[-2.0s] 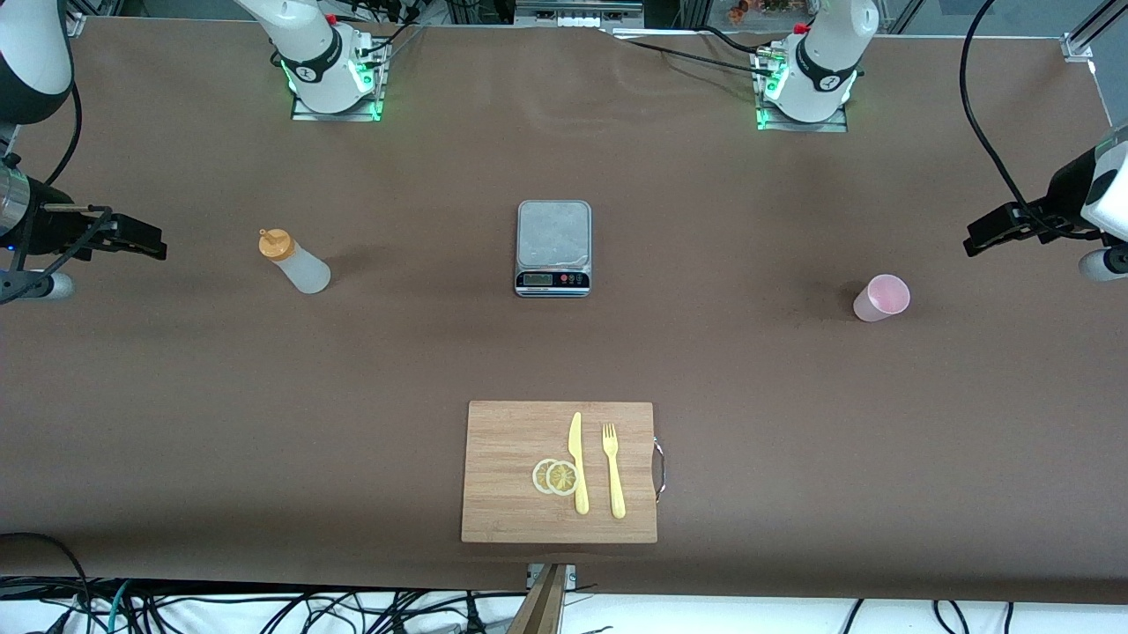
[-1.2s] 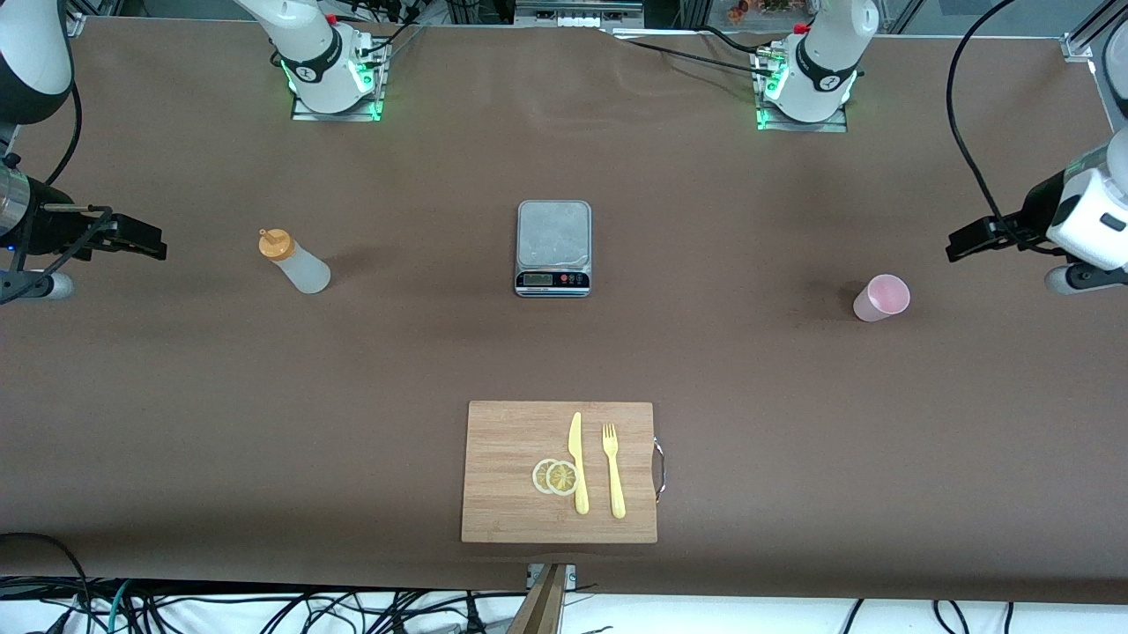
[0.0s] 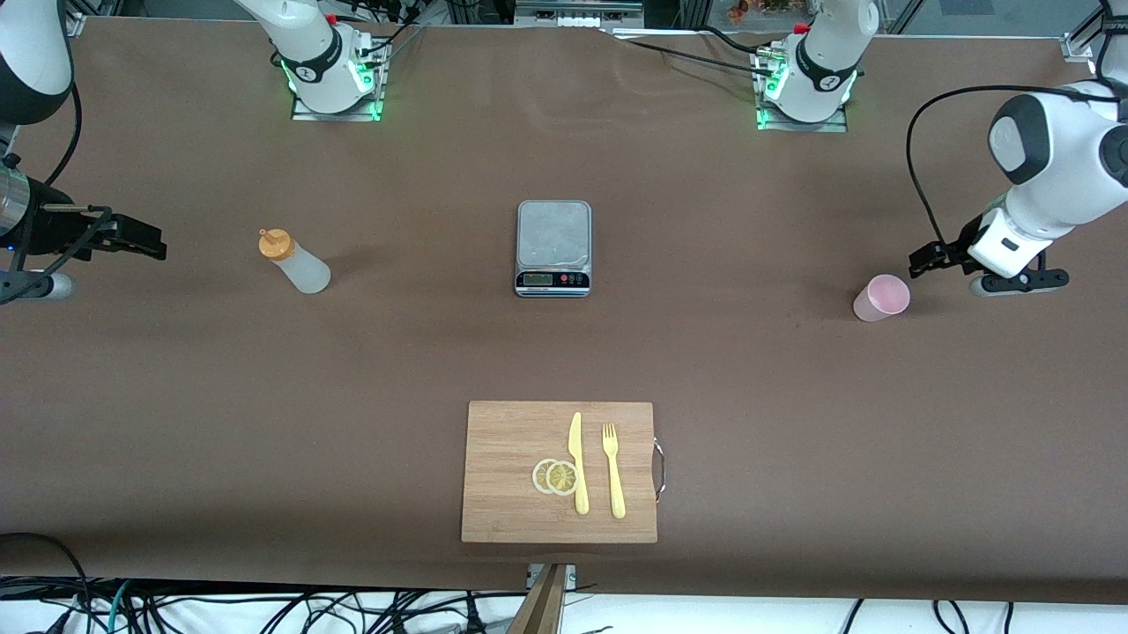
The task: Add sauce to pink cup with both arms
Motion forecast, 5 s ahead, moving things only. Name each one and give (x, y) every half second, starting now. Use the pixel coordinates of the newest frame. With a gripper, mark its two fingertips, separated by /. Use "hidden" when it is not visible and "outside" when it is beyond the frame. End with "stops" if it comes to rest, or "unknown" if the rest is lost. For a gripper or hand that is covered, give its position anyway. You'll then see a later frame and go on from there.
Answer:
pink cup: (881, 298) (881, 298) (881, 297) (882, 295) (869, 297) (805, 296) (692, 273) (595, 235) (555, 239) stops
robot's left gripper: (914, 274)/(963, 270) (897, 288)/(943, 284) (885, 295)/(930, 293) (889, 296)/(914, 296) (886, 301)/(888, 301) (829, 301)/(831, 300) (704, 268)/(706, 267) (608, 227)/(610, 226) (569, 230)/(571, 229) (560, 226)/(568, 222) (548, 238)/(585, 219)
robot's right gripper: (91, 254)/(160, 254) (91, 254)/(160, 254) (91, 254)/(160, 254) (89, 254)/(158, 253) (84, 257)/(154, 250) (81, 262)/(150, 249) (76, 278)/(144, 252) (76, 300)/(126, 256) (122, 309)/(142, 256) (178, 301)/(182, 248) (223, 289)/(221, 241)

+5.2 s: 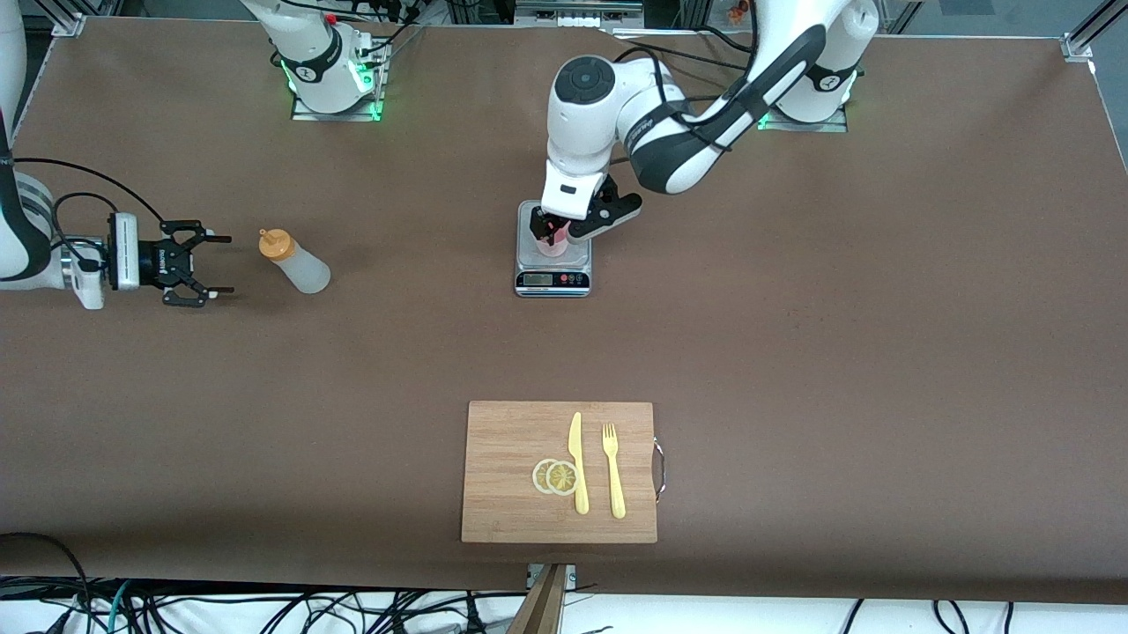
sauce bottle with orange cap: (298, 262) (298, 262) (298, 262) (299, 262) (298, 273) (327, 286) (363, 295) (409, 292) (442, 281) (458, 270) (465, 260)
robot's left gripper: (549, 239)/(591, 218) (584, 257)/(632, 235) (743, 311)/(796, 287) (904, 337)/(958, 314) (1001, 329)/(1057, 312) (1028, 302)/(1087, 288) (1008, 256)/(1073, 245) (1006, 245)/(1072, 233) (1000, 237)/(1065, 225) (993, 233)/(1057, 223) (990, 233)/(1054, 222)
robot's right gripper: (232, 288)/(230, 241) (264, 280)/(261, 235) (289, 277)/(288, 233) (317, 278)/(315, 242) (322, 286)/(320, 262) (333, 303)/(332, 286) (370, 318)/(370, 301) (411, 317)/(411, 300) (446, 299)/(446, 282) (459, 290)/(459, 274) (454, 280)/(453, 264)

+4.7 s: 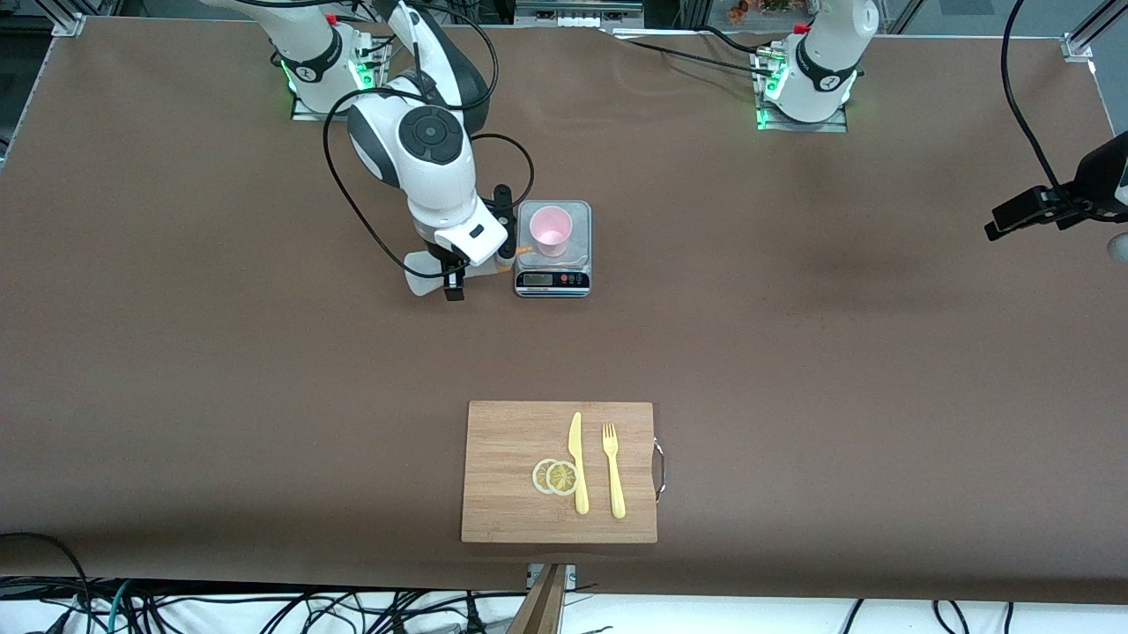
sauce bottle with orange cap: (460, 266) (468, 257) (474, 248) (476, 240) (478, 233) stops
robot's right gripper: (456, 287)/(455, 271) (459, 276)/(458, 261) (466, 267)/(464, 252) (461, 260)/(460, 245) (462, 250)/(460, 235) stops

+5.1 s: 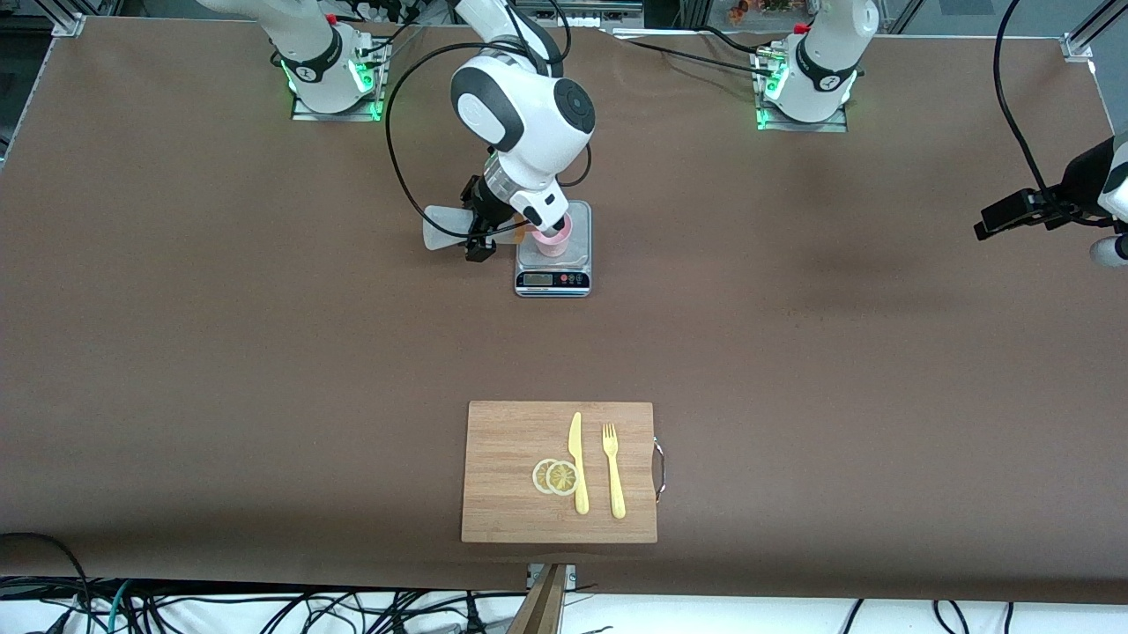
sauce bottle with orange cap: (476, 231) (462, 252) (449, 274) (436, 295) (397, 309) (364, 301) (333, 288) (305, 276) (307, 268) stops
robot's right gripper: (461, 249)/(459, 234) (463, 260)/(462, 245) (456, 288)/(455, 271) (432, 314)/(430, 297) (399, 333)/(396, 316) (373, 324)/(370, 308) (346, 304)/(344, 288) (333, 282)/(330, 266) (333, 272)/(330, 257) (336, 267)/(333, 252) (338, 272)/(333, 246)

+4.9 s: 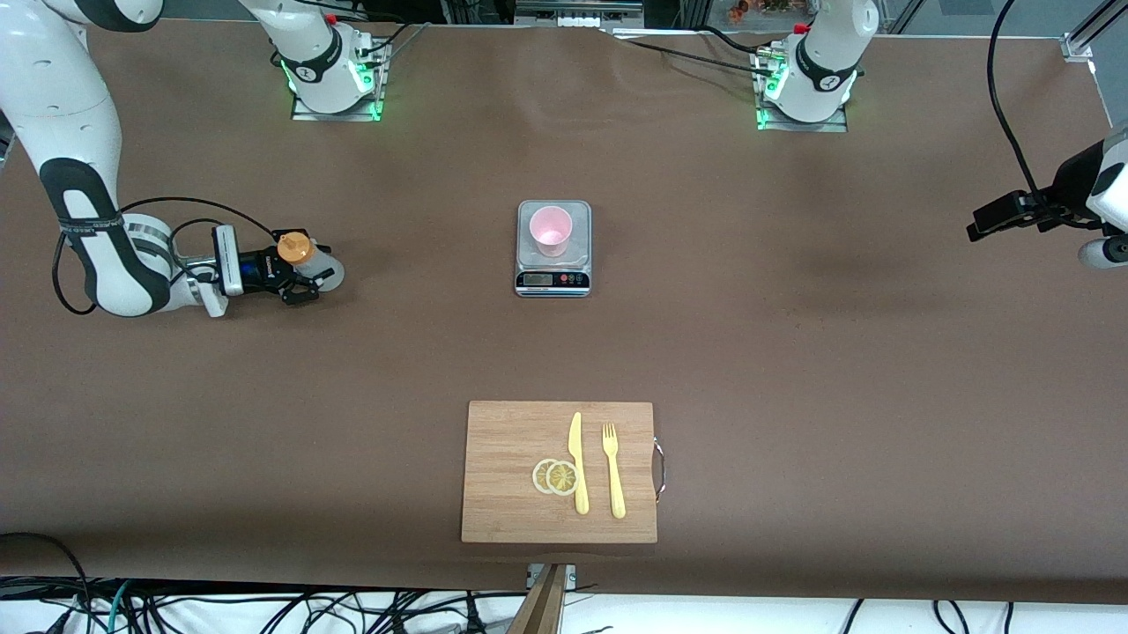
robot's right gripper: (338, 268)/(334, 249) (330, 283)/(323, 240) (297, 299)/(295, 255) (239, 316)/(239, 270) (174, 345)/(178, 291) (182, 369)/(194, 312) (189, 362)/(224, 312) (189, 324)/(246, 295) (175, 277)/(240, 266) (135, 261)/(201, 256) (65, 236)/(132, 240)

